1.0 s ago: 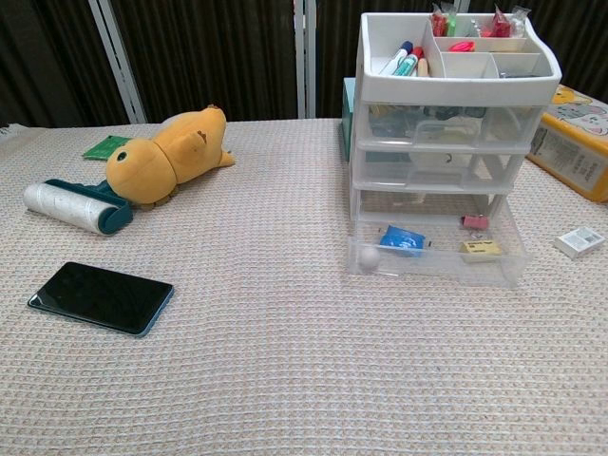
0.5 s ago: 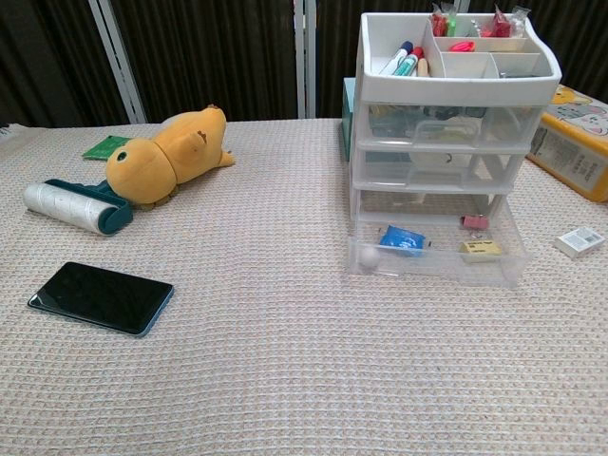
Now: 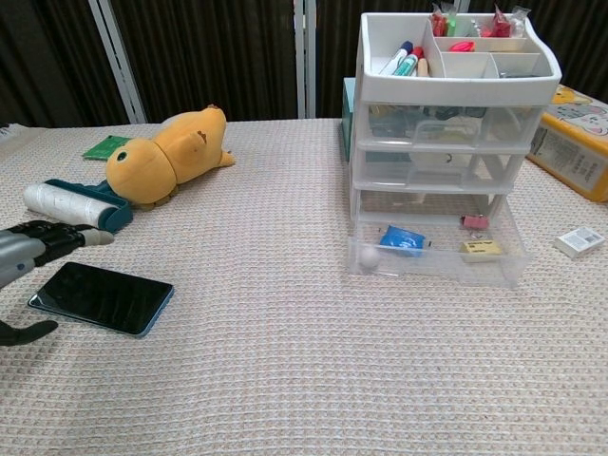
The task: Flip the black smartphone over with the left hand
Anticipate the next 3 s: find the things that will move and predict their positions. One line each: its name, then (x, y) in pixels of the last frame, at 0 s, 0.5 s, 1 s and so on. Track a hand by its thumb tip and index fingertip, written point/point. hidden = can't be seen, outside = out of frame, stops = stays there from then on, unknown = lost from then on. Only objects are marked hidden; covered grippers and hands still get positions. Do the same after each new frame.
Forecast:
black smartphone with teal back: (102, 297) (103, 296) (104, 292) (106, 285) (108, 265) (115, 240) (119, 256)
left robot hand: (56, 325)/(112, 238) (93, 327)/(142, 249) (97, 321)/(143, 263) (97, 306)/(140, 268) (100, 268)/(136, 249) (121, 219)/(149, 207) (139, 216)/(162, 202)

